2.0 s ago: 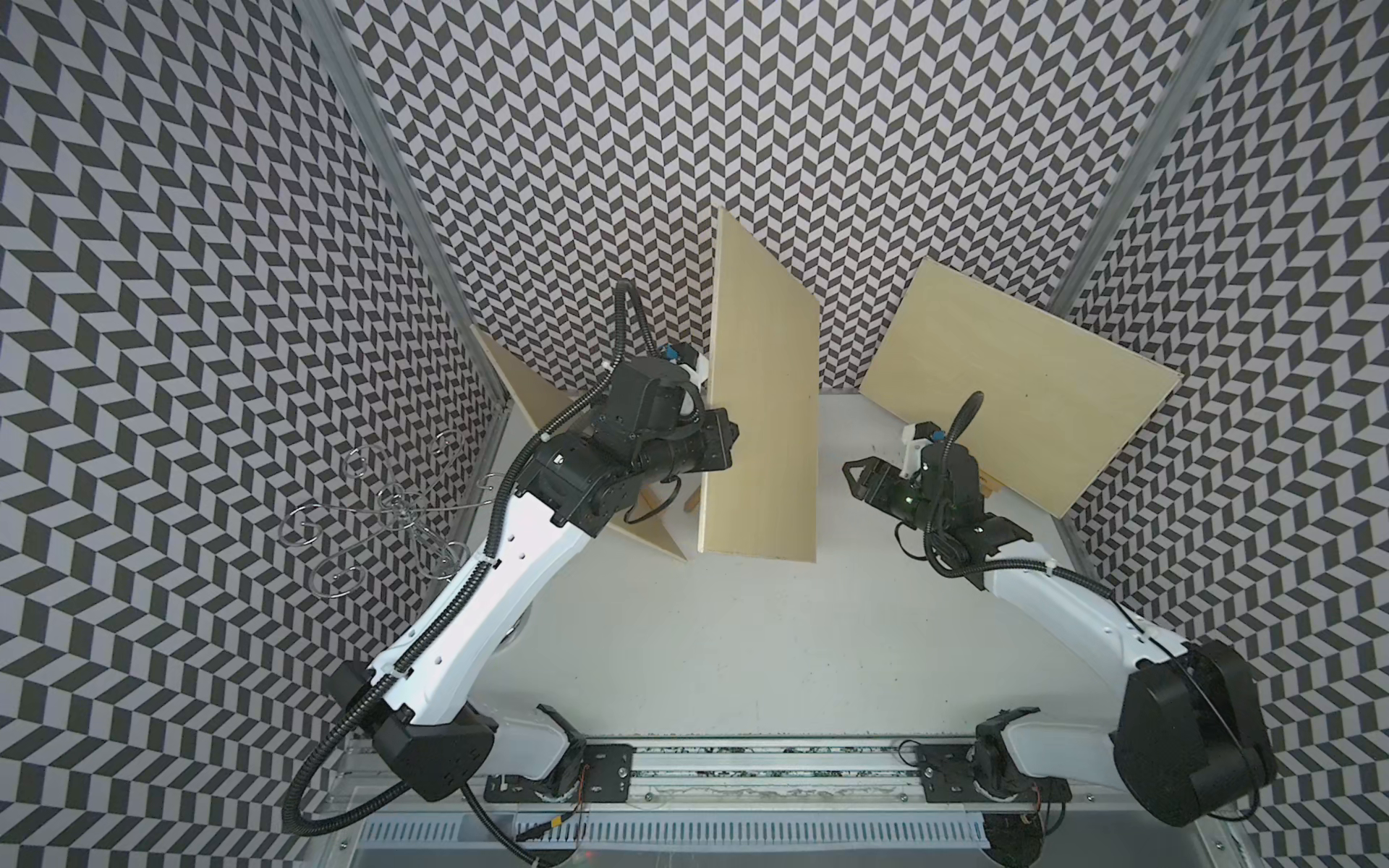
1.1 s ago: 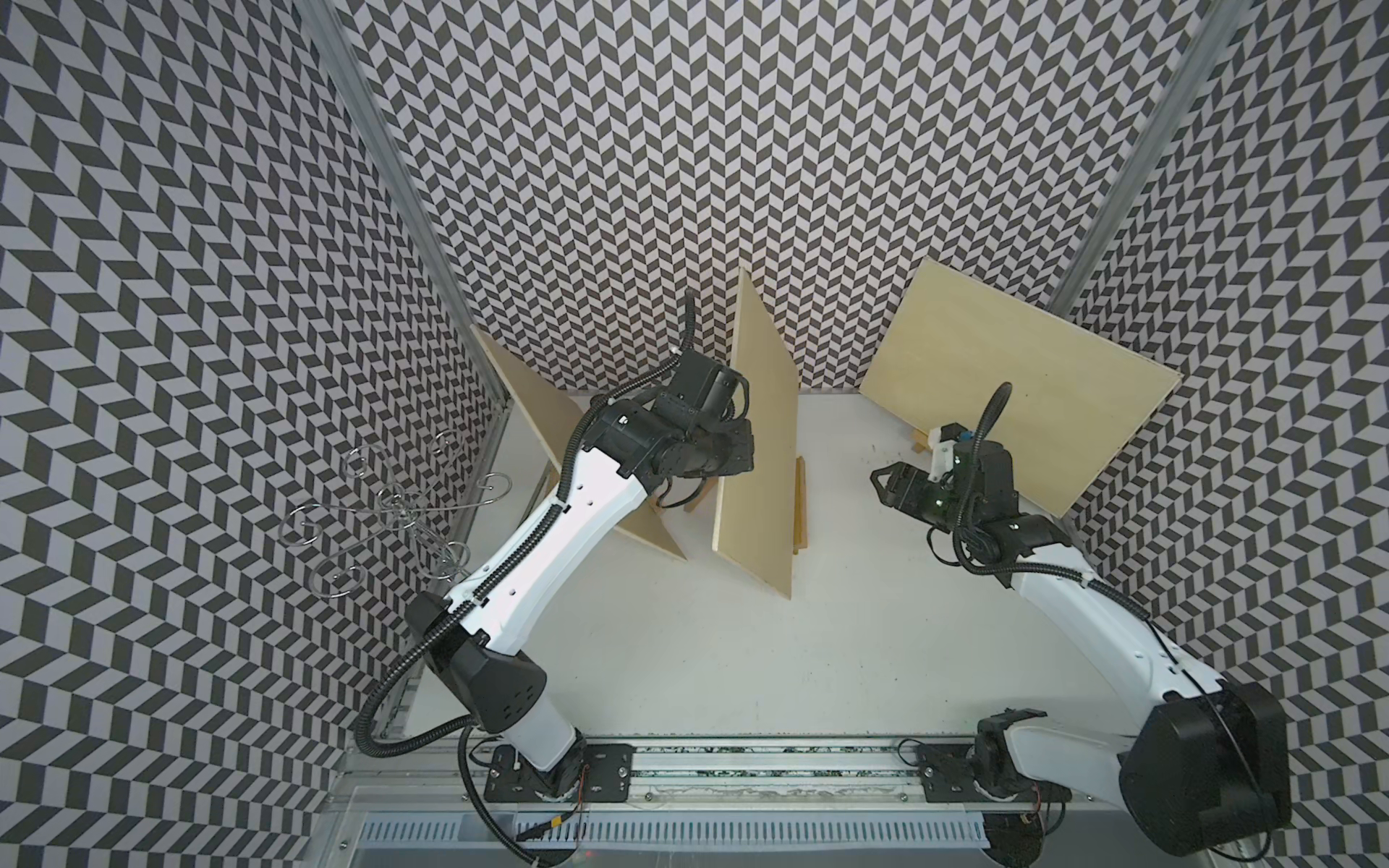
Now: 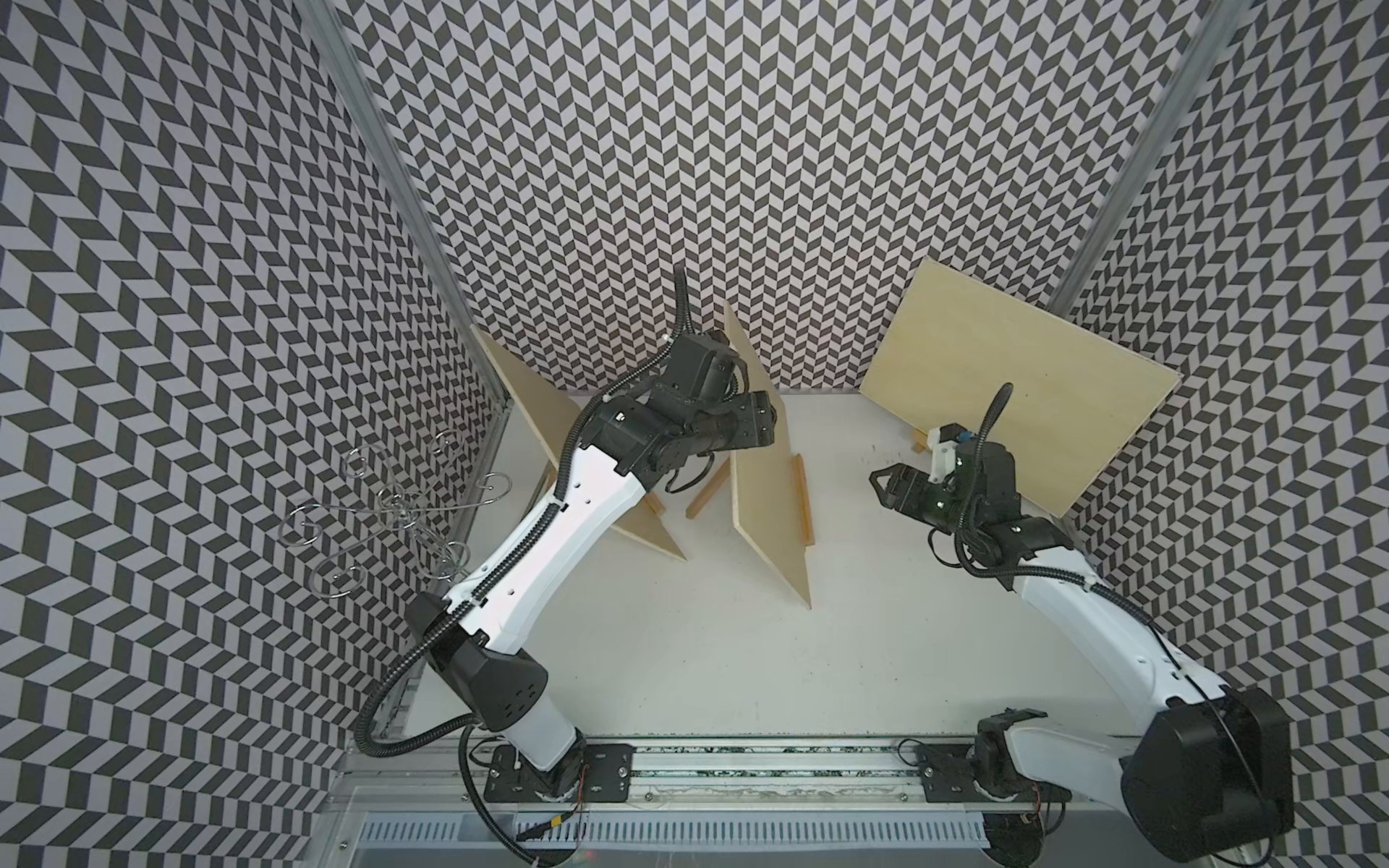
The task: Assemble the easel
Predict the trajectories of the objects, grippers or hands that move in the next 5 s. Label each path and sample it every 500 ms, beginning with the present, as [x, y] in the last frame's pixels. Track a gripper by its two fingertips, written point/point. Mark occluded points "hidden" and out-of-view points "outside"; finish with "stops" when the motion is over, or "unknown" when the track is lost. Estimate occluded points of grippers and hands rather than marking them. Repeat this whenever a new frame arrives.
plywood board: [766, 456] [766, 456] [730, 450] [702, 446] [689, 442] [675, 438] stops
small wooden easel: [762, 493] [762, 493] [732, 490] [707, 488] [690, 486] [673, 484] stops
left gripper: [770, 436]/[770, 406] [692, 412]/[688, 365] [665, 423]/[657, 375] [652, 432]/[642, 383] [660, 437]/[653, 384] [669, 443]/[664, 386] [724, 501]/[737, 445] [764, 624]/[788, 577] [750, 641]/[778, 590] [747, 666]/[782, 618] [750, 617]/[784, 557]
right gripper: [870, 475]/[879, 499] [840, 510]/[849, 525] [794, 491]/[797, 508] [762, 482]/[762, 499] [751, 488]/[752, 506] [740, 495]/[742, 512] [844, 471]/[846, 502] [915, 491]/[904, 534] stops

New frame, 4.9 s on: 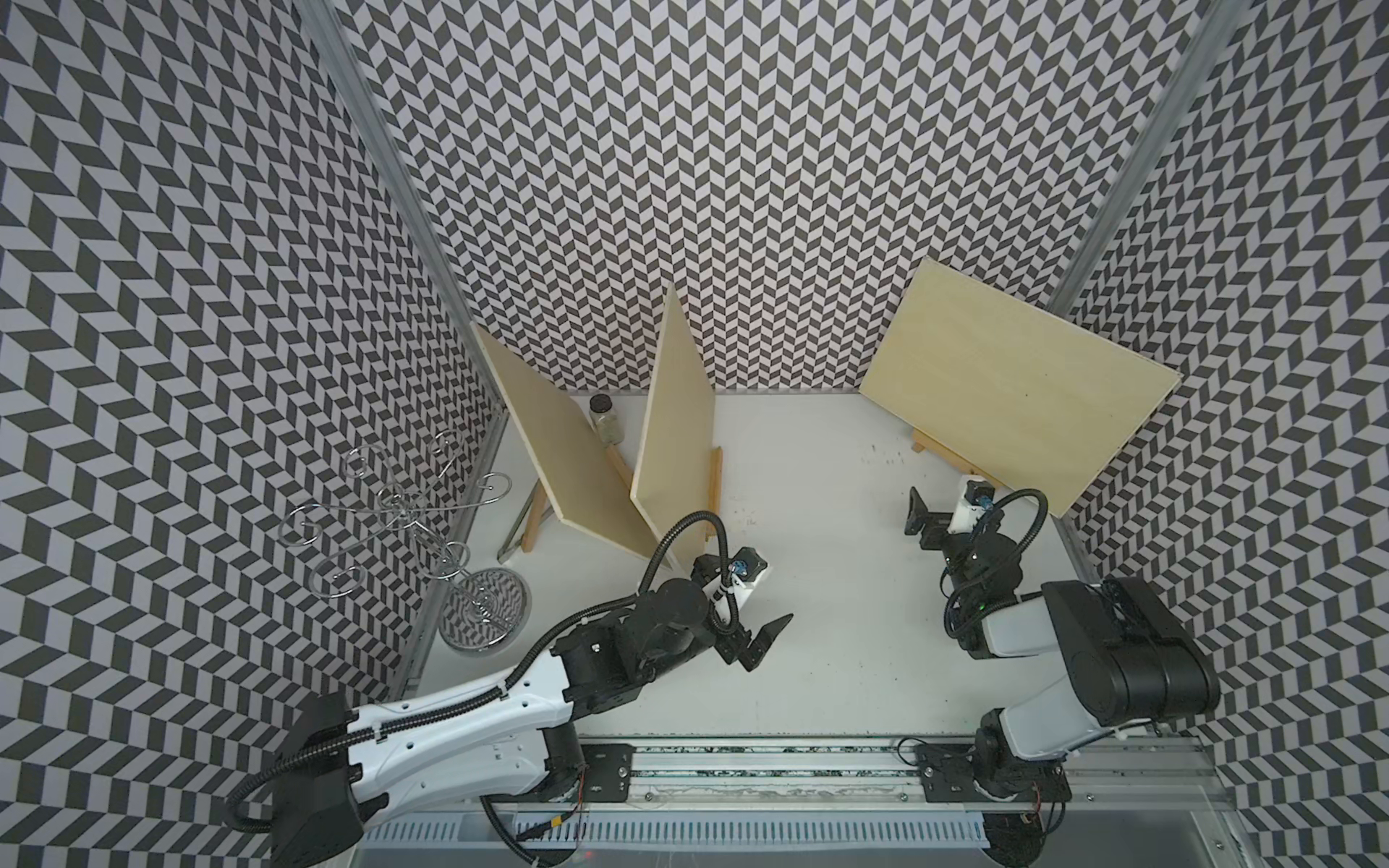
left gripper: [751, 666]/[794, 614] [747, 484]/[757, 401] [647, 386]/[623, 345] [648, 386]/[628, 354] [651, 396]/[634, 366] [653, 409]/[641, 379] [654, 413]/[643, 382] [659, 381]/[642, 342] [764, 518]/[797, 469] [714, 588]/[747, 544] [719, 590]/[748, 549]

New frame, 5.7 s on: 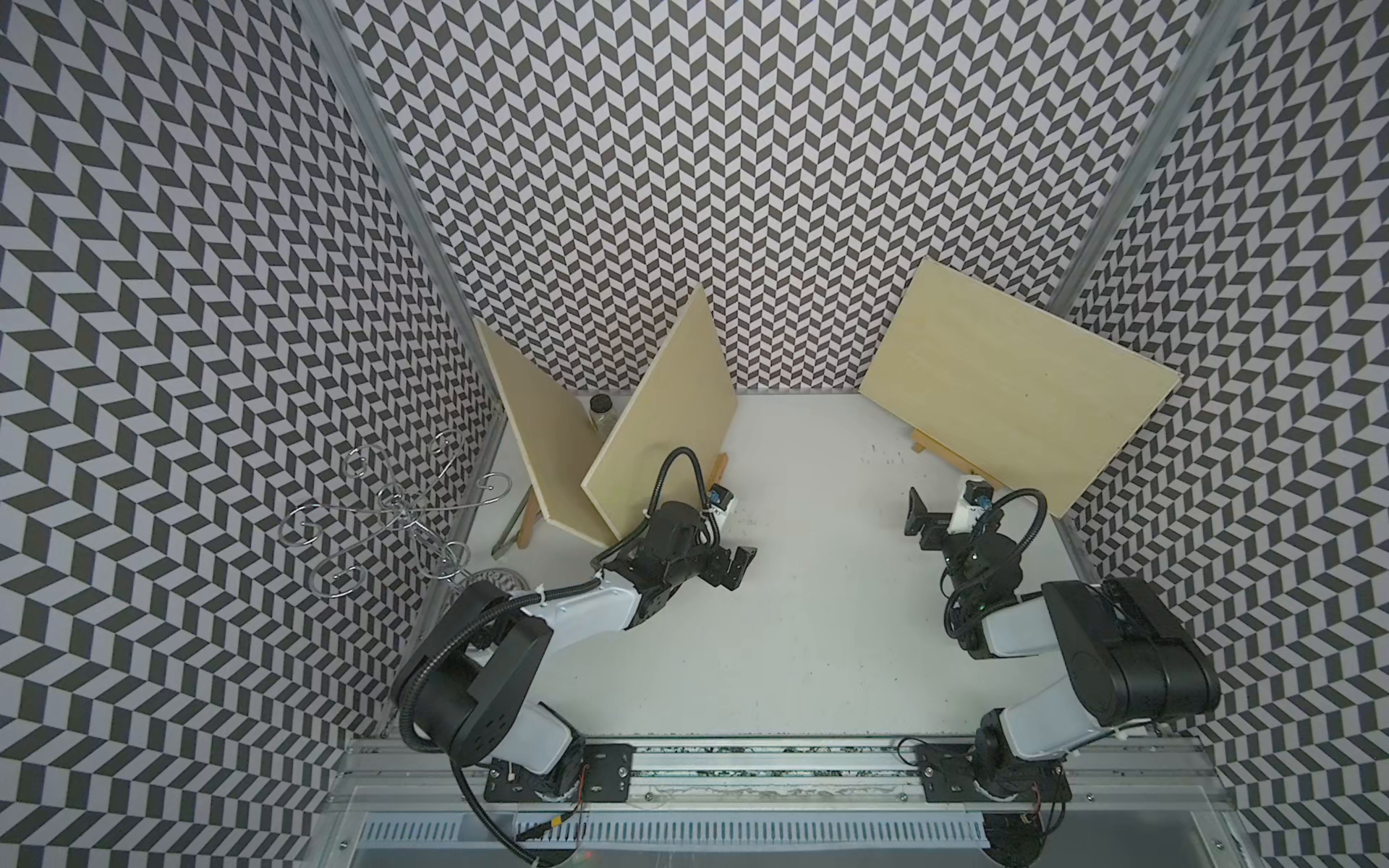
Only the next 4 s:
plywood board: [664, 421] [657, 418] [650, 416] [645, 420] [642, 423] [639, 422] [632, 418] [621, 412] [610, 407]
small wooden easel: [673, 471] [668, 468] [664, 465] [661, 468] [658, 471] [656, 470] [650, 465] [641, 460] [631, 455]
plywood board: [553, 443] [550, 439] [546, 435] [545, 433] [545, 428] [543, 424] [537, 414] [526, 400] [516, 385]
left gripper: [734, 586]/[757, 549] [730, 571]/[749, 531] [726, 555]/[741, 513] [705, 574]/[707, 532] [682, 594]/[673, 559] [671, 593]/[663, 559] [655, 577]/[645, 541] [632, 556]/[617, 520] [610, 534]/[589, 499]

